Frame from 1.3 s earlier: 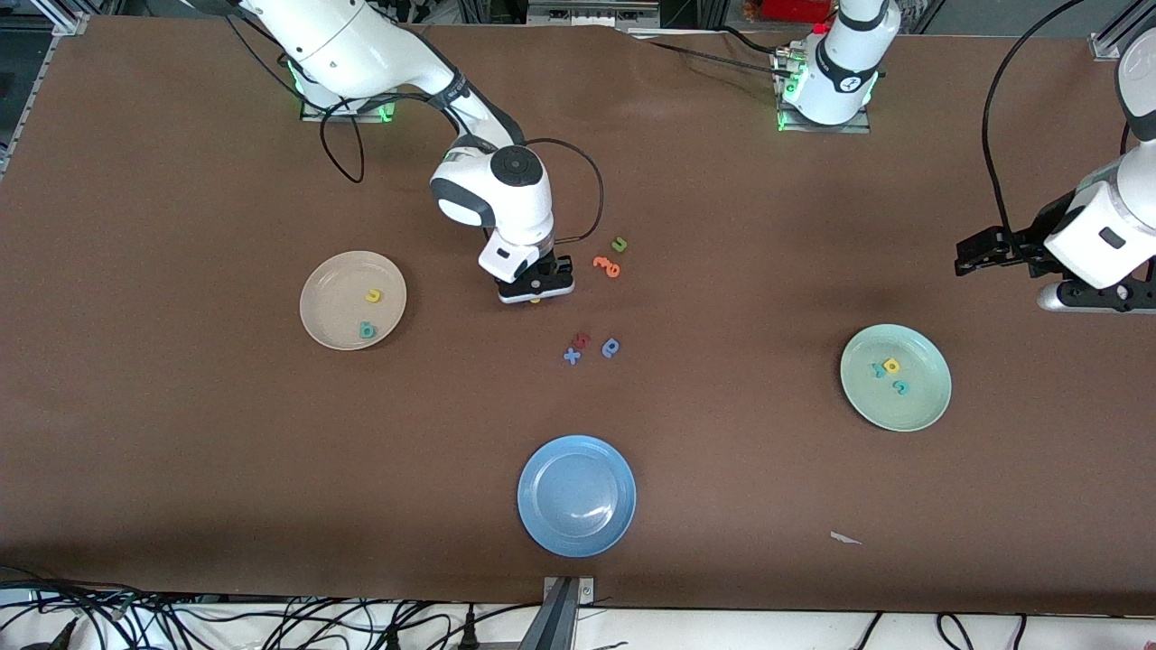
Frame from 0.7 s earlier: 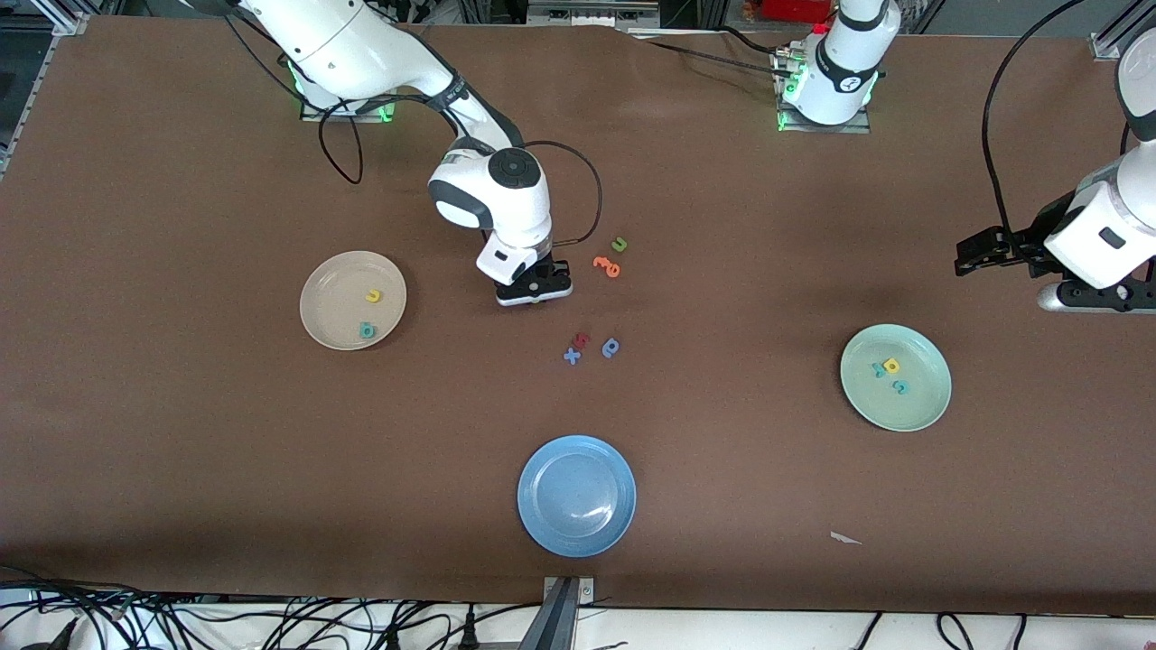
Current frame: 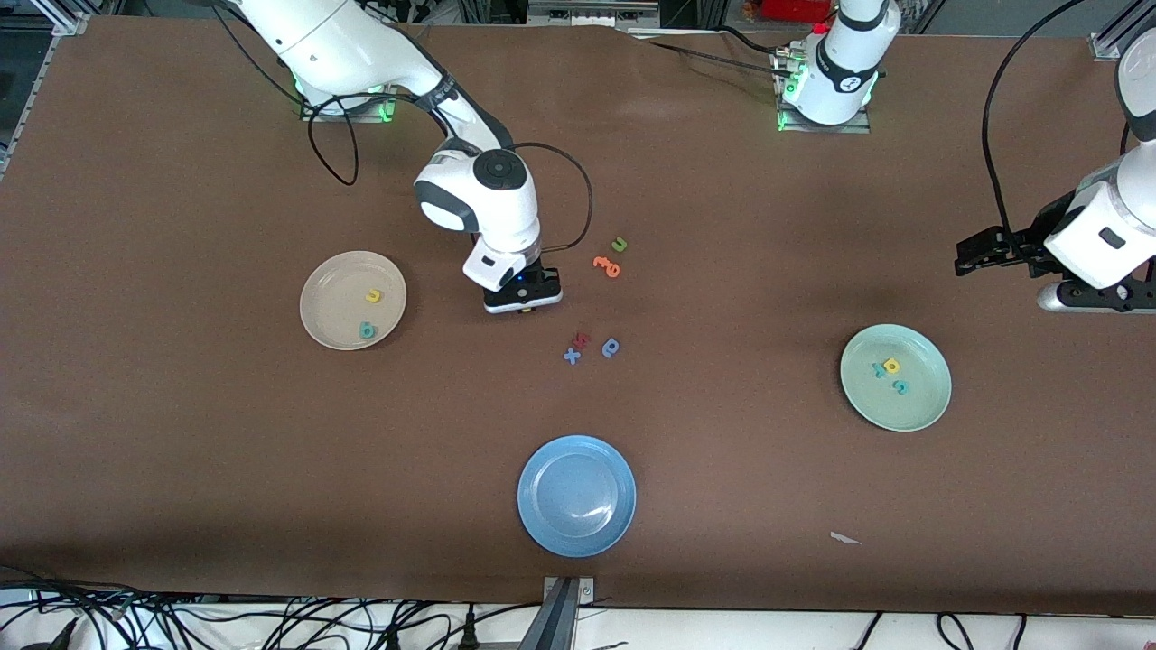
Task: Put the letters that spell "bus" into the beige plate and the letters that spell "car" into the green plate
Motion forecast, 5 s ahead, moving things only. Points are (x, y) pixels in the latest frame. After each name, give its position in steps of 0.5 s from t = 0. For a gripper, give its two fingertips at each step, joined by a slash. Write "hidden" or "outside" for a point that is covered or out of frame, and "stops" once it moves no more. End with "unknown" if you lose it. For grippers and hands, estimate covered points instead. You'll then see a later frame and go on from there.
small yellow letter s: (526, 311) (443, 314) hidden hidden (392, 303) stops
robot's right gripper: (520, 311)/(530, 310) (438, 315)/(449, 313) (379, 303)/(390, 301) (366, 299)/(382, 296) (353, 298)/(394, 291) (329, 292)/(382, 290) (272, 289)/(332, 285) (169, 275)/(235, 269) (119, 238)/(194, 231) (154, 268)/(223, 261) (153, 266)/(223, 259)

